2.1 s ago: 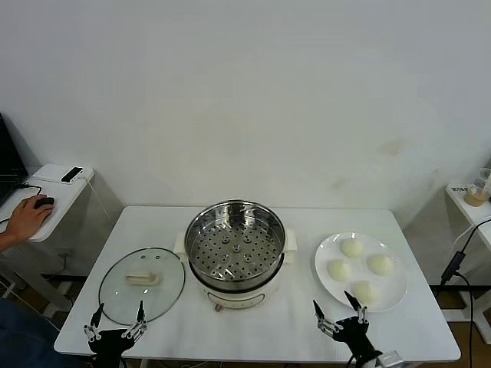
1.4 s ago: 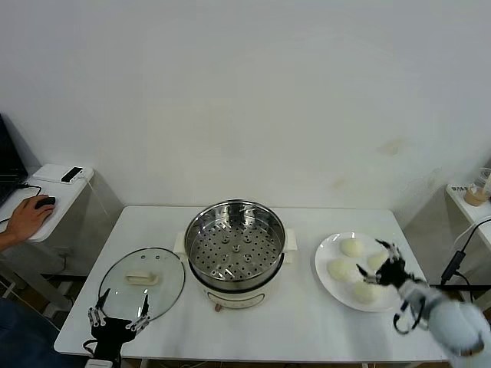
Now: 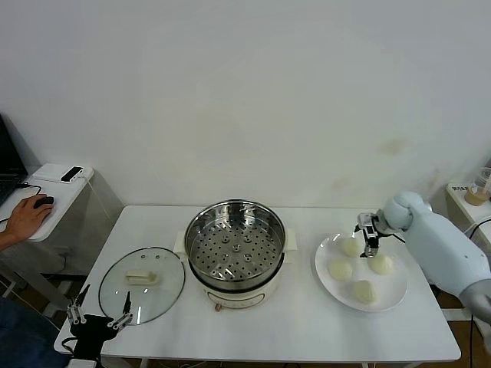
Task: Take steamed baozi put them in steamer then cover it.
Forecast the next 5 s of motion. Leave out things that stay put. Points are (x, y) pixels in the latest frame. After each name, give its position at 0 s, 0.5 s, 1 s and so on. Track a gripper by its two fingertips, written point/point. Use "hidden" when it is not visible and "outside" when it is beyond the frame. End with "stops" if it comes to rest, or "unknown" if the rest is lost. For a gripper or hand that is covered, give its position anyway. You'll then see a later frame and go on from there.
white baozi: (352, 247) (351, 247) (350, 245) (348, 224) (310, 197) (267, 195) (255, 205) (243, 214) (233, 222) stops
robot's left gripper: (89, 286)/(128, 292) (86, 286)/(125, 292) (86, 285)/(125, 291) (87, 284)/(126, 291) (87, 283)/(126, 290) (80, 283)/(120, 290) (74, 282)/(115, 288) (71, 280)/(112, 286) (69, 278)/(111, 285) (71, 272)/(111, 280) (72, 266)/(112, 274)
robot's right gripper: (357, 233)/(361, 257) (352, 237)/(355, 259) (354, 237)/(356, 253) (351, 214)/(354, 231) (304, 183)/(310, 202) (250, 194)/(262, 211) (225, 213)/(241, 225) (224, 216)/(243, 225) (229, 194)/(252, 210) (290, 183)/(304, 208) (343, 221)/(352, 249)

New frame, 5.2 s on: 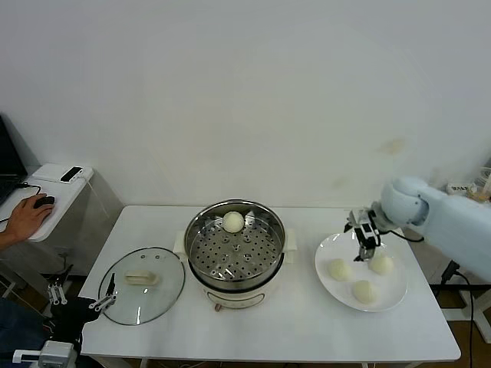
white baozi: (339, 269) (339, 269) (339, 269) (338, 260) (336, 239) (324, 218) (269, 212) (222, 227) (209, 239) stops
robot's right gripper: (348, 236)/(356, 263) (347, 256)/(353, 283) (341, 257)/(346, 283) (339, 259)/(342, 277) (345, 245)/(348, 264) (323, 204)/(325, 224) (258, 201)/(259, 221) (220, 218)/(219, 238) (209, 229)/(209, 249) (220, 216)/(222, 244) (278, 205)/(285, 233)

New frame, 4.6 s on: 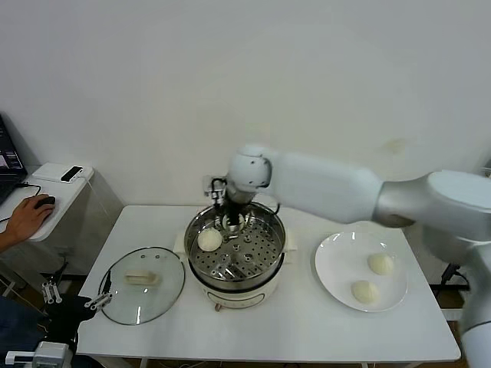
white baozi: (365, 291) (365, 291) (365, 291) (365, 291) (365, 291) (365, 291) (352, 268) (335, 238) (318, 209) (258, 218) (235, 245)
robot's left gripper: (66, 264)/(108, 272) (73, 262)/(113, 271) (78, 266)/(118, 275) (83, 269)/(122, 278) (80, 270)/(120, 279) (80, 269)/(119, 278) (80, 268)/(120, 276) (81, 267)/(121, 275) (79, 268)/(118, 276) (70, 266)/(111, 274) (62, 265)/(104, 272)
robot's right gripper: (227, 212)/(231, 239) (294, 208)/(302, 236) (358, 238)/(367, 267) (372, 269)/(382, 298) (369, 275)/(376, 304) (366, 281)/(372, 305) (369, 281)/(374, 300) (362, 247)/(366, 266) (317, 199)/(321, 219) (250, 206)/(259, 225) (229, 238)/(244, 253)

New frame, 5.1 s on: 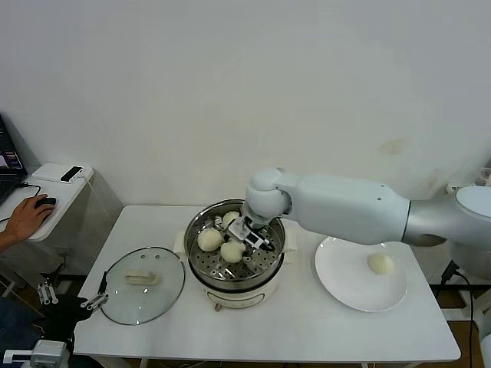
white baozi: (232, 251) (229, 265) stops
white baozi: (381, 264) (381, 264) (381, 264) (381, 264) (381, 264) (381, 264) (381, 264) (381, 264) (383, 255) (342, 219) (307, 212)
robot's left gripper: (61, 265)/(104, 272) (59, 266)/(102, 273) (61, 264)/(103, 271) (65, 261)/(106, 269) (74, 260)/(114, 269) (75, 262)/(115, 272) (71, 263)/(112, 272) (71, 264)/(112, 273) (73, 262)/(113, 271) (73, 260)/(114, 269) (70, 258)/(111, 266)
robot's right gripper: (227, 243)/(243, 257) (222, 257)/(240, 269) (222, 239)/(248, 258) (278, 203)/(293, 230) (354, 220)/(364, 248) (383, 244)/(391, 271) (385, 251)/(390, 276) (384, 256)/(386, 276) (384, 248)/(387, 266) (351, 207)/(354, 226) (289, 195)/(292, 215)

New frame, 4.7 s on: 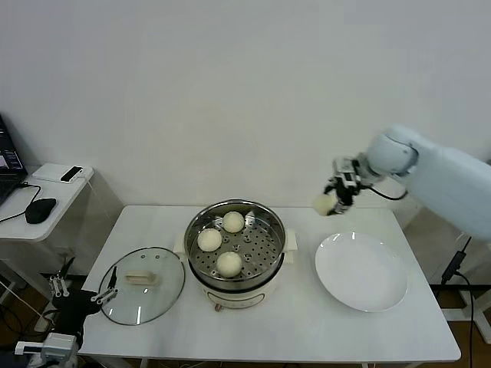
white baozi: (325, 205) (296, 217) (266, 230) (254, 236) stops
robot's left gripper: (73, 259)/(114, 268) (68, 257)/(109, 266) (67, 256)/(108, 264) (66, 256)/(108, 264) (67, 256)/(109, 264) (70, 255)/(110, 263) (76, 258)/(115, 265) (87, 265)/(115, 282) (118, 277)/(126, 297) (132, 268)/(134, 288) (136, 258)/(137, 276)
robot's right gripper: (326, 195)/(329, 215) (270, 203)/(271, 223) (256, 223)/(257, 242) (257, 227)/(257, 246) (258, 215)/(258, 242) (254, 199)/(246, 227) (290, 176)/(266, 198) (385, 214)/(351, 221) (422, 248)/(385, 250) (429, 263)/(391, 265) (430, 270)/(392, 271)

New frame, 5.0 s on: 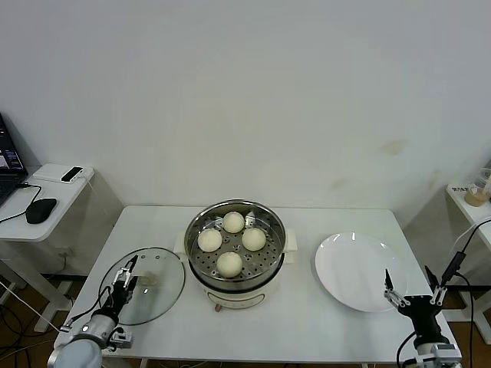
glass lid with cream handle: (142, 286) (139, 285) (137, 284) (125, 281) (101, 275) (114, 251) (160, 238) (196, 238) (223, 234) (234, 238) (235, 239)
robot's left gripper: (136, 258)/(137, 276) (140, 251)/(141, 269) (141, 257)/(142, 265) (133, 260)/(133, 261) (99, 250)/(99, 252) (105, 223)/(106, 225) (155, 208)/(156, 210) (193, 209)/(194, 211) (222, 204)/(223, 206) (233, 208)/(234, 210) (236, 212)/(237, 214)
robot's right gripper: (430, 270)/(392, 271) (428, 271)/(390, 273) (427, 269)/(389, 271) (423, 262)/(385, 265) (421, 260)/(383, 264) (411, 262)/(374, 267) (394, 264)/(360, 270) (384, 270)/(351, 277) (381, 273)/(349, 281) stops

